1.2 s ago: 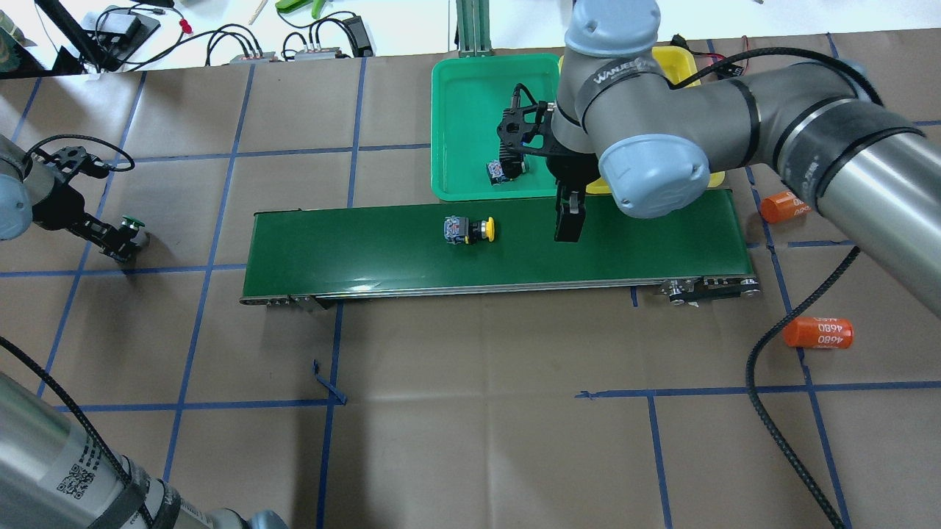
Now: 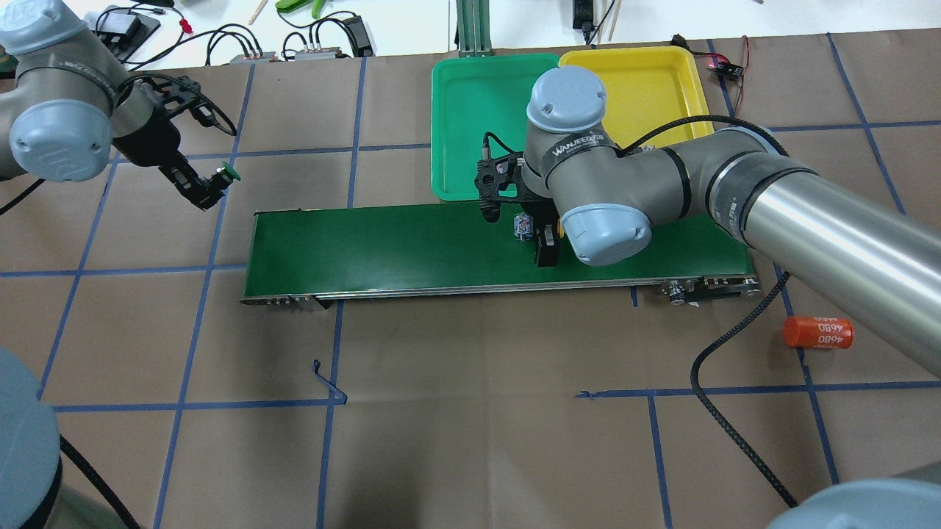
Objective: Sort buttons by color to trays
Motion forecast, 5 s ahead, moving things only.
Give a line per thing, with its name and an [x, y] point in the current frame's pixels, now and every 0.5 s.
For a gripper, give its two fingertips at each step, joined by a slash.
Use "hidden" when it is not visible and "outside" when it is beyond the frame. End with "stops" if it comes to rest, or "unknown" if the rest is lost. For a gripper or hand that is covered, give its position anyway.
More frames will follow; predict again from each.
yellow push button: [538, 228] [583, 204] [628, 179] [639, 161] [631, 147] [624, 132] hidden hidden hidden [620, 126] hidden
green push button: [215, 184] [255, 208] [296, 232] [330, 242] [362, 243] [393, 245] [425, 245] [458, 244] [487, 243] [517, 242] [548, 232]
robot's left gripper: [202, 193]/[211, 205] [276, 204]/[279, 219] [303, 233]/[302, 249] [304, 234]/[304, 260] [282, 201]/[298, 243] [258, 203]/[309, 226] [234, 206]/[301, 217] [220, 213]/[291, 222] [217, 213]/[289, 221] [218, 209]/[291, 213] [216, 209]/[291, 209]
robot's right gripper: [540, 258]/[536, 210] [570, 244]/[567, 218] [624, 207]/[619, 183] [662, 141]/[656, 118] [632, 120]/[627, 100] [636, 126]/[626, 88] [651, 158]/[639, 114] [618, 213]/[615, 162] [543, 235]/[547, 184] [511, 254]/[517, 206] [540, 257]/[542, 214]

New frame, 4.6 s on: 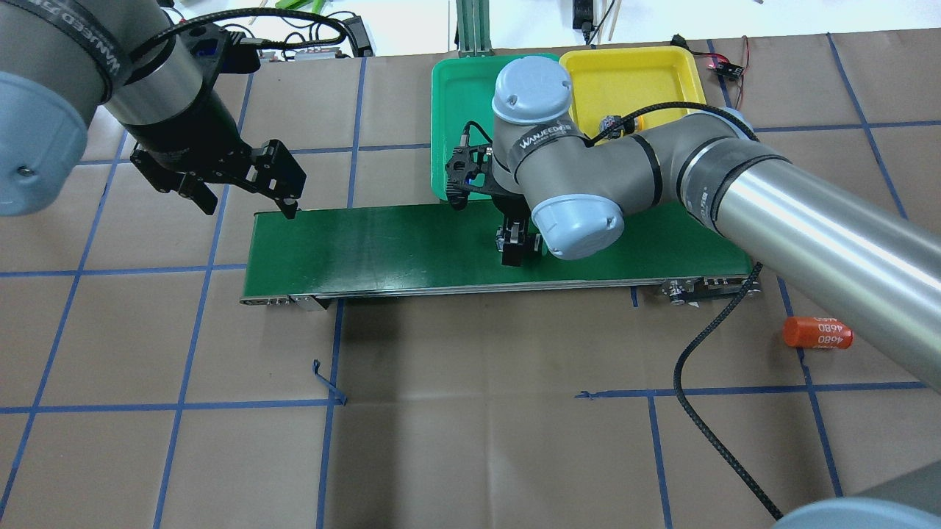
green push button: [520, 242] [552, 231] [583, 219] [598, 170] [573, 117] [529, 104] [494, 128] stops
robot's right gripper: [513, 256]/[519, 208] [543, 256]/[545, 214] [574, 236]/[573, 218] [599, 182]/[598, 163] [570, 118]/[569, 100] [521, 113]/[518, 96] [513, 132]/[508, 92] [567, 129]/[559, 82] [651, 173]/[645, 121] [657, 216]/[696, 165] [648, 165]/[724, 145]

